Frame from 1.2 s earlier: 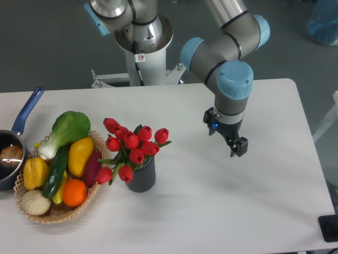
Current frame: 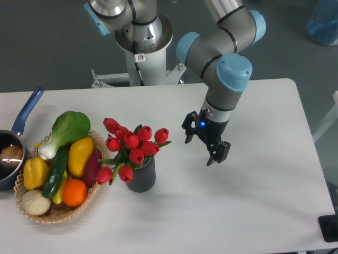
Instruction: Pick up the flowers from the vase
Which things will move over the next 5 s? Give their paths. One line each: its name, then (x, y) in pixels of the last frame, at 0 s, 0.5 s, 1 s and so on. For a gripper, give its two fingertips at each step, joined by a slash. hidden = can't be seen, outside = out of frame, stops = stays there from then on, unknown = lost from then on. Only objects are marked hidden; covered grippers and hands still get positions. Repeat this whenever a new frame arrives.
red tulip bouquet: (133, 151) (133, 151) (133, 151) (133, 151) (132, 151) (131, 151) (131, 148) (135, 140) (142, 129) (160, 112) (183, 103)
gripper: (209, 163)/(189, 143) (198, 158)/(178, 137) (172, 162)/(150, 139) (157, 163)/(136, 139) (151, 161)/(130, 136) (138, 155)/(133, 149) (137, 148)/(137, 148) (138, 137)/(138, 137) (144, 129)/(144, 129) (154, 118)/(154, 118) (176, 104)/(176, 104)

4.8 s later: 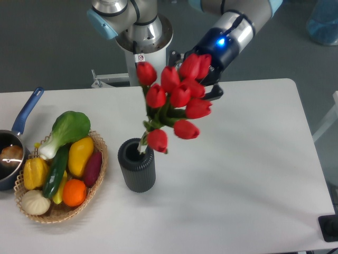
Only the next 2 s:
red tulip bouquet: (173, 103) (203, 103) (217, 111) (208, 129) (202, 142)
gripper: (166, 109)/(166, 109) (203, 99)/(203, 99) (222, 118)/(222, 118) (216, 135)/(216, 135) (210, 132)/(210, 132)

